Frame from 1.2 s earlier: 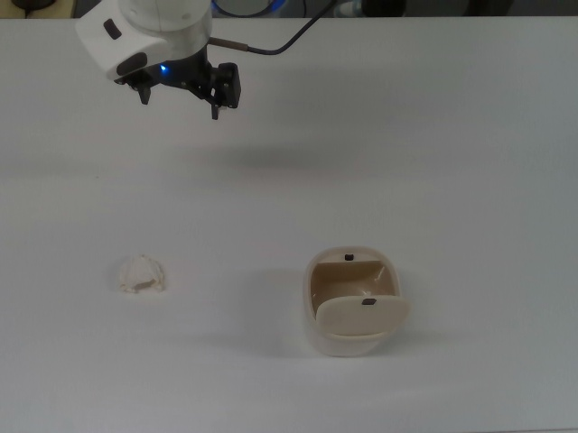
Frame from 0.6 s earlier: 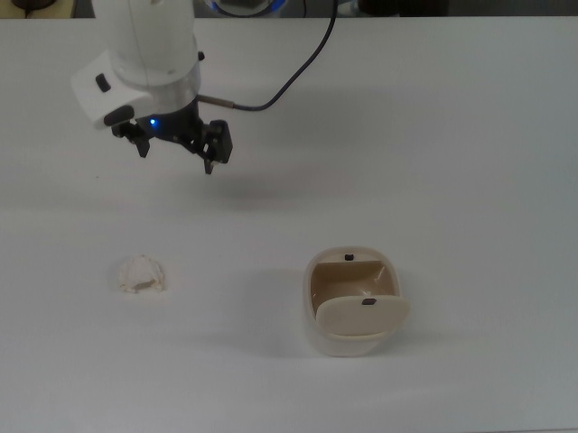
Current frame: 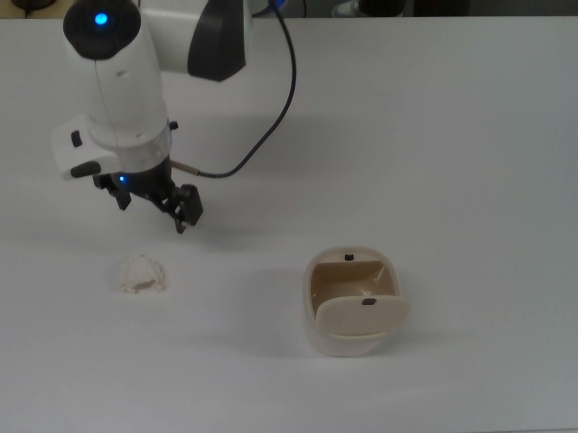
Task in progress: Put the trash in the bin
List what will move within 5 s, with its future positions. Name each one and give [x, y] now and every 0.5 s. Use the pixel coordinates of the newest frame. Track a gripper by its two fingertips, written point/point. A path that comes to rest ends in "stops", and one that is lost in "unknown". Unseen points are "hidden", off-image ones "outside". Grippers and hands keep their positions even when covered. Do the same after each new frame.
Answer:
crumpled white paper: [142, 274] [142, 272] [124, 273] [123, 279] [176, 279] [288, 272] [333, 268] hidden hidden hidden hidden
gripper: [129, 208]/[182, 230] [119, 242]/[165, 269] [106, 257]/[147, 283] [125, 272]/[145, 284] [166, 275]/[176, 280] [303, 269]/[314, 273] [345, 262]/[367, 268] [328, 251]/[384, 266] [265, 169]/[327, 185] [195, 128]/[258, 141] [175, 127]/[239, 141]

